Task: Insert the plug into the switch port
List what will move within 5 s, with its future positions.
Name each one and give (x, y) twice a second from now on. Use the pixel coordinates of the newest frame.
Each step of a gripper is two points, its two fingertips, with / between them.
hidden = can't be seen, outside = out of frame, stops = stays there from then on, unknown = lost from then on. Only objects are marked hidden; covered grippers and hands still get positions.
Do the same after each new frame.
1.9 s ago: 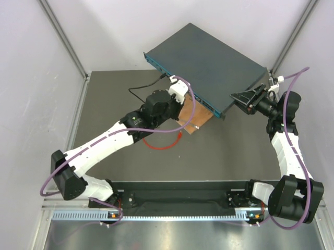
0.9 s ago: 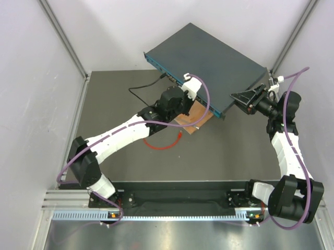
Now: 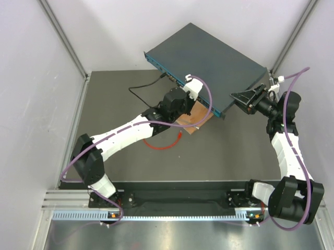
small metal transceiver plug: hidden hidden hidden (158, 126) hidden hidden (158, 126) hidden (174, 122) hidden hidden
robot's left gripper: (193, 98)/(193, 98) (194, 100)/(194, 100) (188, 98)/(188, 98) (150, 119)/(156, 121) (147, 132)/(156, 133) (151, 128)/(159, 128) (154, 125)/(155, 125) (153, 126)/(154, 126) (171, 124)/(172, 125) (172, 115)/(172, 116) (174, 111)/(175, 112)
robot's right gripper: (231, 96)/(232, 100) (230, 96)/(232, 100) (230, 96)/(231, 100) (229, 95)/(231, 101) (229, 97)/(235, 103) (238, 95)/(244, 102) (242, 95)/(248, 102) (248, 88)/(255, 92) (206, 99)/(211, 94) (183, 113)/(185, 109) (176, 112)/(178, 110)

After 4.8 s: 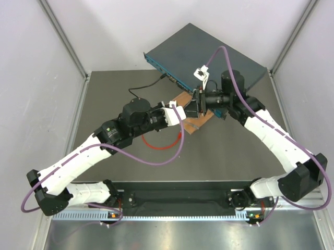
small metal transceiver plug: hidden hidden (176, 115) (176, 115) (176, 115) hidden (182, 119) (191, 111) (193, 110) hidden hidden
robot's left gripper: (173, 111)/(174, 112) (174, 110)/(176, 114) (169, 111)/(172, 119) (170, 114)/(173, 120) (171, 114)/(172, 118) (172, 115)/(173, 118) (177, 122)/(179, 125) (187, 117)/(189, 119) (187, 117)/(189, 119) (188, 111)/(190, 112) (188, 111)/(190, 113)
robot's right gripper: (178, 115)/(180, 112) (177, 110)/(177, 110) (176, 114)/(176, 114) (175, 114)/(175, 114) (176, 114)/(176, 114) (176, 115)/(176, 114) (199, 88)/(206, 81) (253, 89)/(265, 92) (239, 96)/(243, 104) (231, 95)/(233, 99) (231, 95)/(232, 100)

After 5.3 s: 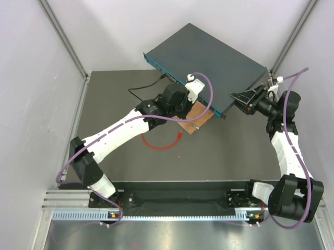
robot's left gripper: (188, 107)/(190, 109) (188, 107)/(190, 109) (188, 107)/(191, 108) (191, 107)/(193, 108) (193, 104)/(195, 106) (192, 102)/(197, 105) (184, 109)/(185, 110) (193, 105)/(193, 105) (194, 101)/(194, 101) stops

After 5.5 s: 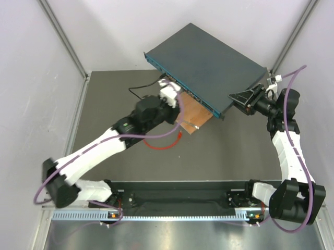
red patch cable: (159, 136) (159, 136) (159, 136) (159, 136) (161, 133) (165, 127) (169, 120) (170, 116) (171, 119) (173, 122) (178, 124)
robot's left gripper: (179, 106)/(182, 108) (152, 119)/(157, 124) (147, 127)/(149, 134) (170, 141)/(171, 147) (176, 142)/(177, 142) (171, 141)/(171, 141) (172, 128)/(172, 128) (173, 130)/(173, 130) (176, 132)/(176, 132) (177, 121)/(180, 129) (179, 122)/(181, 127)
robot's right gripper: (229, 97)/(231, 101) (228, 95)/(235, 100) (240, 94)/(248, 98) (246, 94)/(255, 98) (248, 95)/(256, 99) (250, 91)/(258, 92) (220, 104)/(225, 94) (193, 120)/(195, 110) (186, 118)/(187, 116) (185, 115)/(185, 115) (183, 112)/(183, 112)

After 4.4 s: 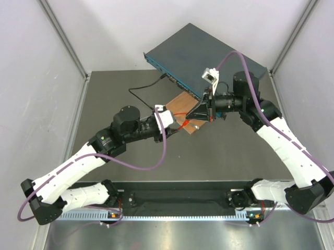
red patch cable: (172, 121) (177, 124) (181, 128) (184, 131) (186, 129) (188, 128) (188, 127) (186, 123) stops
robot's left gripper: (176, 121)/(179, 130) (179, 122)/(182, 128) (181, 123)/(181, 123) (187, 128)/(187, 128) (195, 121)/(195, 121) (198, 121)/(198, 121) (196, 116)/(196, 116) (196, 114)/(196, 114) (197, 114)/(197, 114) (197, 112)/(197, 112) (199, 111)/(199, 111)
robot's right gripper: (186, 116)/(186, 116) (183, 112)/(183, 112) (183, 113)/(183, 113) (212, 94)/(220, 91) (239, 98)/(247, 103) (236, 96)/(239, 104) (230, 98)/(232, 102) stops

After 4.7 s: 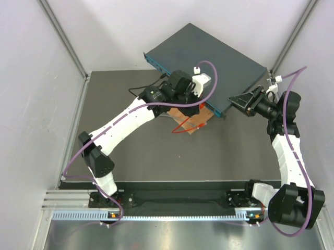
grey patch cable: (156, 120) (156, 120) (156, 120) (156, 120) (156, 120) (156, 120) (151, 105) (152, 102) (146, 123) (161, 127) (173, 112)
robot's left gripper: (198, 112)/(198, 112) (199, 112)/(199, 112) (189, 112)/(195, 119) (136, 111)/(143, 118) (114, 129)/(121, 134) (117, 139)/(119, 141) (112, 125)/(112, 125) (112, 112)/(112, 112) (118, 124)/(118, 124) (117, 104)/(123, 115) (113, 75)/(121, 79)
robot's right gripper: (229, 99)/(231, 102) (229, 98)/(231, 102) (229, 98)/(232, 102) (235, 92)/(242, 97) (245, 88)/(255, 90) (246, 87)/(258, 86) (222, 90)/(233, 82) (180, 96)/(184, 80) (148, 123)/(147, 109) (147, 120)/(147, 120) (166, 90)/(166, 90)

